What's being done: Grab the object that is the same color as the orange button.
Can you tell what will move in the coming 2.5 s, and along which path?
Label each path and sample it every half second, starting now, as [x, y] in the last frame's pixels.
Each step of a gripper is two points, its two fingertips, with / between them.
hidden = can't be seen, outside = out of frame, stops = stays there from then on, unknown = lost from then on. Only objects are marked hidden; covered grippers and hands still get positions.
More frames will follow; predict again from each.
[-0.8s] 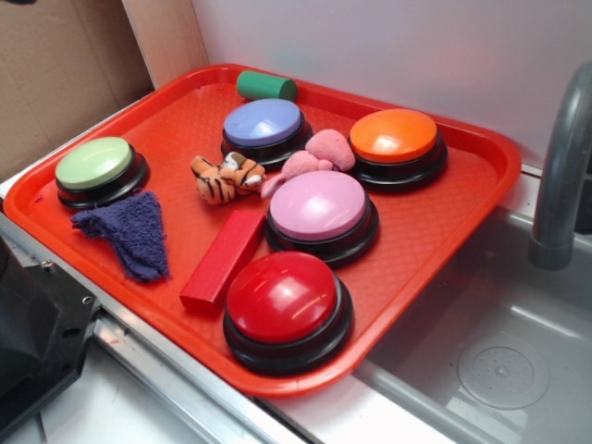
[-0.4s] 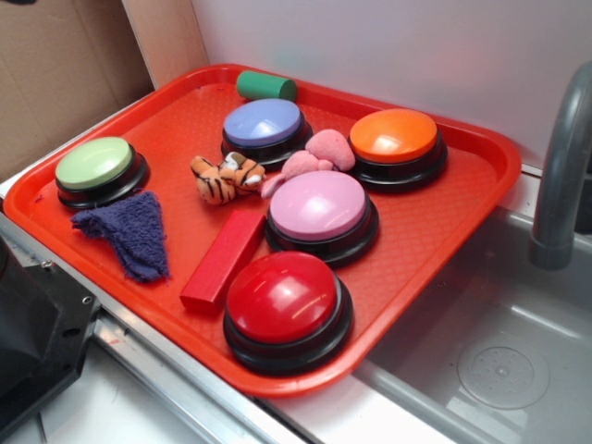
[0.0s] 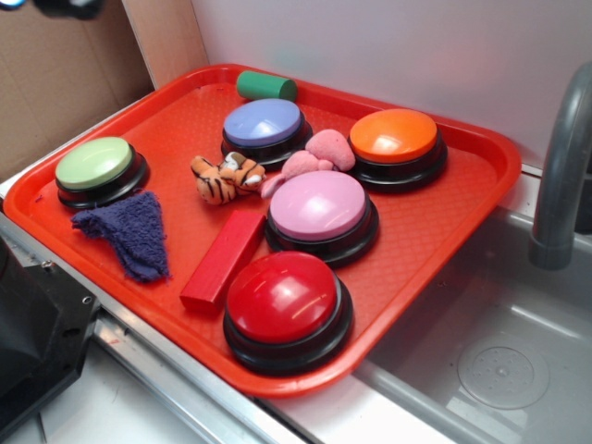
robot's right gripper: [32, 12]/[93, 19] [115, 85]/[185, 84] [159, 146]/[225, 147] [171, 178]/[234, 181] [184, 174]/[239, 182] [198, 175]/[229, 180]

